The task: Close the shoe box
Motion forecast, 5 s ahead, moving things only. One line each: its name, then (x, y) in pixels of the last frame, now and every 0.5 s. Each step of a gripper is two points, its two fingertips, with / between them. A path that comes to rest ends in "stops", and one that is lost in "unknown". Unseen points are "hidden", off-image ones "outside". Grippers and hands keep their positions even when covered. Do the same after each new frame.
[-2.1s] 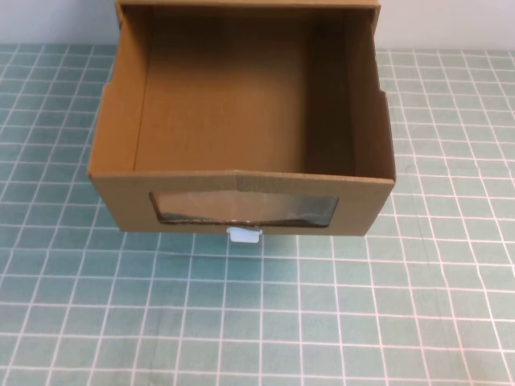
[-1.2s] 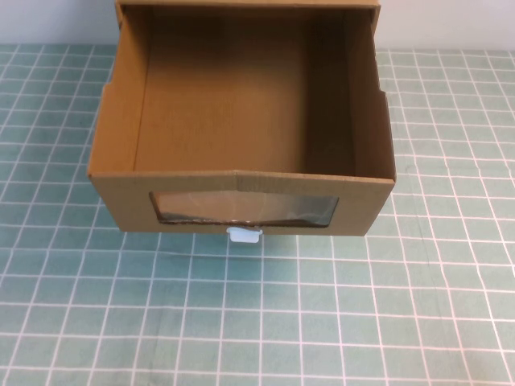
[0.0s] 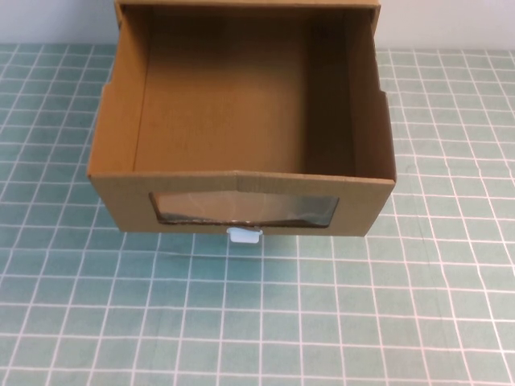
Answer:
brown cardboard shoe box drawer: (242, 122) (242, 122) (242, 122) (243, 122) (244, 123) (245, 123) (249, 106) (251, 88) (250, 77) (251, 75) (253, 68)
black robot gripper: outside outside outside outside outside (237, 216)/(295, 382) (259, 164)/(296, 308) (262, 112)/(286, 248) (236, 83)/(262, 224) (264, 55)/(268, 187) (282, 35)/(264, 159)

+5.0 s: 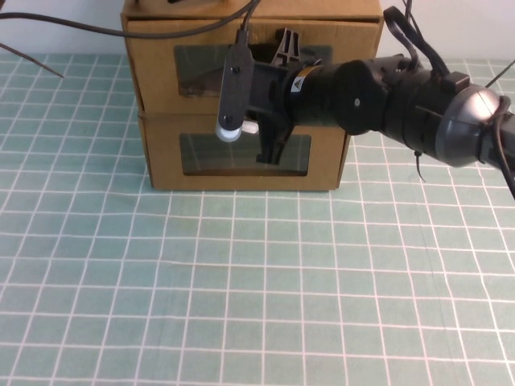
brown cardboard shoe box drawer: (253, 68) (251, 64) (249, 60) (247, 56) stops

